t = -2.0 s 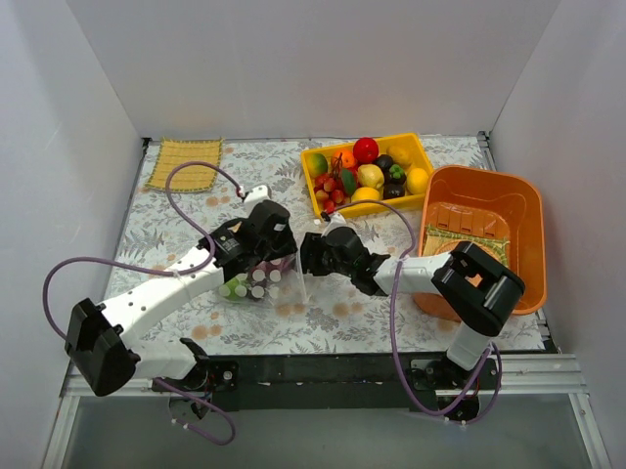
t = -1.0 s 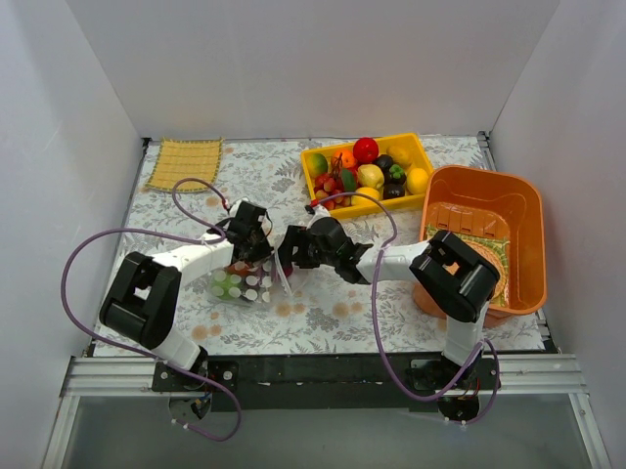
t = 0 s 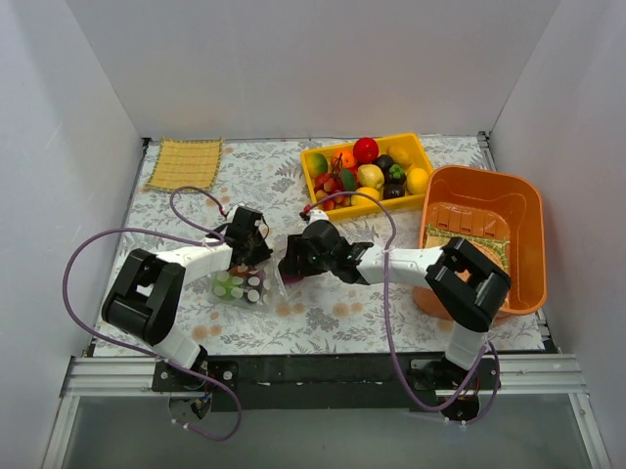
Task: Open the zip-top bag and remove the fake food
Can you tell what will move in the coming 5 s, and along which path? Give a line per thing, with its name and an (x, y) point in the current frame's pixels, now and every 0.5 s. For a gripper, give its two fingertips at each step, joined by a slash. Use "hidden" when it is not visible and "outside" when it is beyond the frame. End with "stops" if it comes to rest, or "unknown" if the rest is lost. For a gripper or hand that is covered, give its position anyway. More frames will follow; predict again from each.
purple onion: (291, 272) (332, 226) (380, 161) (390, 155) (392, 156) (397, 156) (405, 158) stops
robot's left gripper: (267, 256)/(268, 255) (266, 255)/(268, 254) (271, 238)/(274, 236) (272, 227)/(277, 225) (272, 227)/(277, 225) (262, 227)/(268, 223) (239, 239)/(243, 236) (253, 265)/(255, 264) (247, 272)/(249, 270) (243, 277)/(248, 273) (251, 281)/(252, 280)
robot's right gripper: (283, 267)/(301, 265) (326, 225)/(346, 224) (373, 144)/(393, 147) (384, 150)/(403, 153) (381, 155)/(406, 158) (384, 134)/(411, 138) (340, 218)/(344, 217) (307, 274)/(309, 273) (292, 280)/(294, 280) (286, 282)/(289, 282) (271, 278)/(280, 278)

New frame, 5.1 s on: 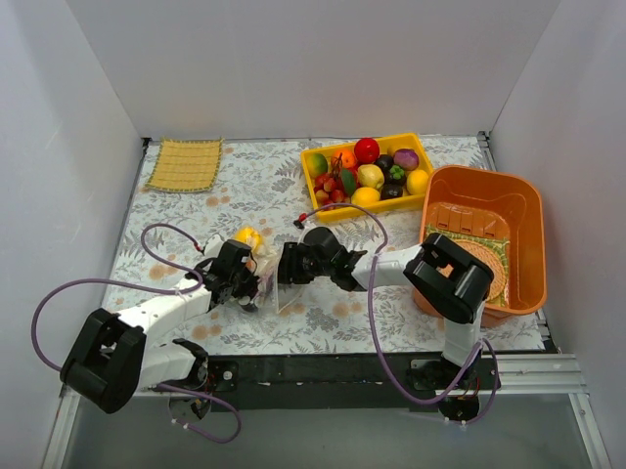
clear polka-dot zip-top bag: (254, 271) (252, 271) (256, 272) (262, 274) (264, 273) (264, 273) (262, 274) (261, 274) (262, 274) (263, 272) (268, 268)
long purple eggplant: (259, 289) (262, 289) (278, 290) (300, 291) (329, 259) (366, 194) (385, 172) stops
small orange pumpkin: (245, 265) (246, 265) (244, 262) (241, 259) hidden hidden (233, 260) (233, 260) hidden hidden hidden
robot's left gripper: (254, 282)/(255, 281) (260, 282)/(262, 281) (260, 281)/(261, 280) (255, 274)/(256, 273) (255, 273)/(256, 272) (258, 257)/(260, 255) (266, 244)/(269, 242) (264, 248)/(277, 241) (277, 271)/(296, 268) (291, 281)/(294, 281) (309, 259)/(311, 259)
robot's right gripper: (270, 278)/(279, 278) (268, 272)/(283, 272) (278, 268)/(279, 268) (303, 266)/(305, 266) (328, 254)/(331, 253) (369, 154)/(372, 153) (383, 149)/(385, 148) (377, 159)/(398, 151) (334, 194)/(357, 189) (332, 255)/(346, 254) (309, 263)/(315, 263)

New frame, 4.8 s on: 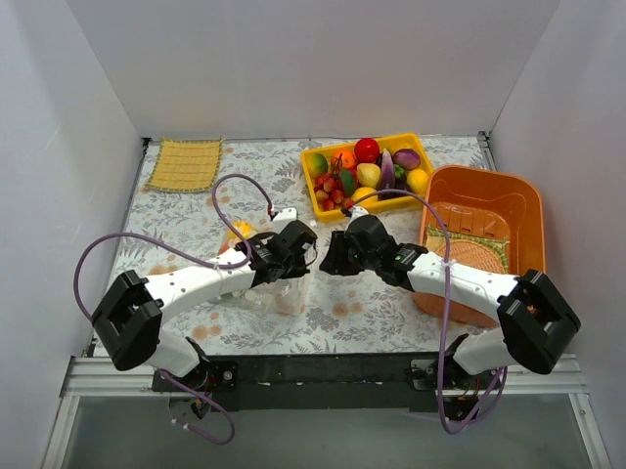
clear polka-dot zip-top bag: (263, 271) (273, 266) (276, 264) (277, 265) (277, 268) (277, 270) (277, 271) (274, 271) (270, 273) (266, 276) (265, 278)
small orange pumpkin: hidden hidden hidden (257, 261) (263, 268) (264, 270) (266, 270) (263, 269) (261, 275) (263, 281) (272, 283)
round green fruit: (227, 285) (246, 287) (251, 287) (248, 287) (254, 293) (255, 294) (254, 295) (251, 292) (247, 294) stops
yellow bell pepper: (241, 234) (254, 235) hidden (261, 237) (264, 243) (268, 246) (270, 247) (270, 247) (270, 250) (269, 254) (272, 258)
robot's left gripper: (299, 268)/(300, 267) (311, 253)/(313, 253) (270, 253)/(284, 245) (237, 255)/(244, 250) (246, 259)/(248, 257) (253, 259)/(255, 258) (244, 247)/(251, 242) (255, 260)/(258, 257) (256, 261)/(257, 259) (259, 267)/(260, 266) (262, 266)/(264, 265)
robot's right gripper: (321, 265)/(328, 265) (302, 262)/(307, 262) (290, 256)/(297, 256) (289, 262)/(296, 262) (281, 264)/(293, 264) (273, 266)/(284, 264) (283, 270)/(288, 269) (279, 275)/(286, 273) (270, 280)/(283, 273) (255, 284)/(272, 271) (261, 292)/(279, 277)

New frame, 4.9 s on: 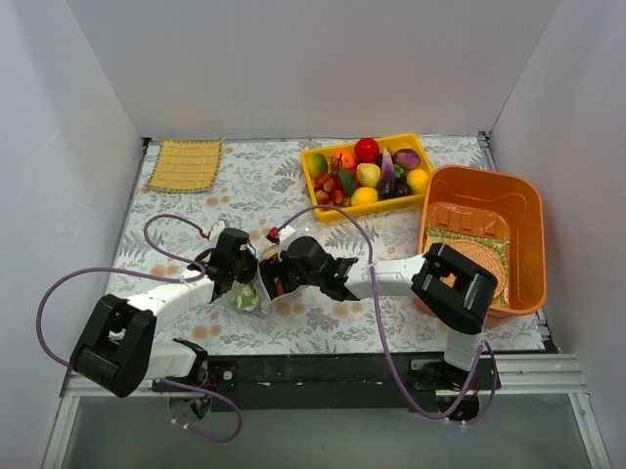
clear polka-dot zip-top bag: (265, 278) (267, 283) (267, 283) (274, 278) (280, 277) (287, 277) (289, 277) (285, 276) (279, 270) (274, 260) (275, 249)
small orange pumpkin: (273, 283) (268, 284) (275, 288) (287, 285) (294, 280) (300, 275) (302, 273) (302, 272) (302, 267) (310, 254) (339, 193)
round green fruit: (245, 297) (245, 300) (246, 301) (255, 300) (264, 299) (272, 298) (277, 299) (272, 296) (263, 291) (255, 281) (248, 274)
yellow bell pepper: (271, 257) (278, 261) (277, 261) (277, 258) (280, 256) (283, 255) (283, 254) (281, 253) (277, 251) (268, 244) (257, 236)
robot's left gripper: (262, 266)/(263, 265) (264, 270)/(265, 269) (266, 270)/(267, 269) (265, 269)/(266, 268) (251, 272)/(259, 266) (260, 280)/(276, 271) (266, 290)/(278, 283) (269, 283)/(270, 282) (252, 276)/(253, 275) (238, 266)/(239, 265) (230, 259)/(231, 258)
robot's right gripper: (258, 289)/(276, 275) (273, 301)/(290, 284) (264, 297)/(281, 281) (279, 287)/(293, 278) (290, 284)/(304, 274) (297, 288)/(310, 279) (293, 285)/(309, 273) (295, 292)/(308, 279) (300, 280)/(311, 271) (309, 262)/(322, 254) (339, 195)/(355, 191)

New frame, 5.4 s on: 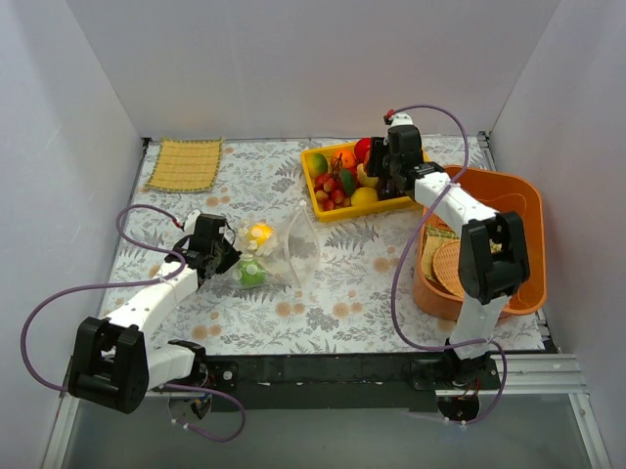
small orange pumpkin: (373, 161) (367, 159) (360, 157) (353, 157) stops
round green fruit: (250, 272) (252, 271) (254, 271) (254, 271) (256, 271) (256, 271) (257, 271) (262, 273) (265, 274) (268, 274) (273, 272)
robot's left gripper: (235, 258)/(236, 256) (238, 257)/(239, 256) (239, 255)/(241, 254) (240, 255)/(241, 254) (242, 256)/(243, 255) (234, 262)/(250, 248) (234, 267)/(243, 255) (242, 274)/(245, 270) (246, 279)/(247, 278) stops
robot's right gripper: (368, 166)/(384, 166) (361, 160)/(376, 160) (357, 162)/(378, 162) (361, 161)/(381, 162) (323, 235)/(326, 234) (295, 266)/(297, 266) (287, 268)/(290, 267) (279, 270)/(287, 269) (264, 272)/(278, 269) (257, 280)/(273, 275) (259, 279)/(276, 273)

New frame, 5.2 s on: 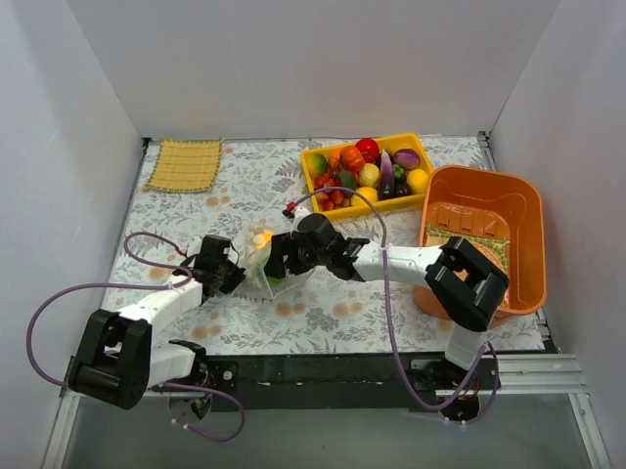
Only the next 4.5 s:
round green fruit: (275, 271) (287, 264) (320, 243) (372, 177) stops
robot's left gripper: (241, 277)/(242, 276) (235, 277)/(236, 275) (229, 276)/(230, 274) (227, 269)/(229, 268) (228, 268)/(229, 267) (229, 264)/(230, 263) (229, 263)/(231, 262) (223, 266)/(234, 253) (244, 233)/(249, 228) (248, 234)/(251, 230)
robot's right gripper: (265, 271)/(283, 265) (280, 263)/(299, 257) (314, 242)/(335, 237) (364, 174)/(386, 175) (360, 173)/(382, 174) (360, 172)/(384, 173) (360, 166)/(386, 167) (332, 230)/(339, 230) (304, 251)/(306, 252) (294, 262)/(296, 262)

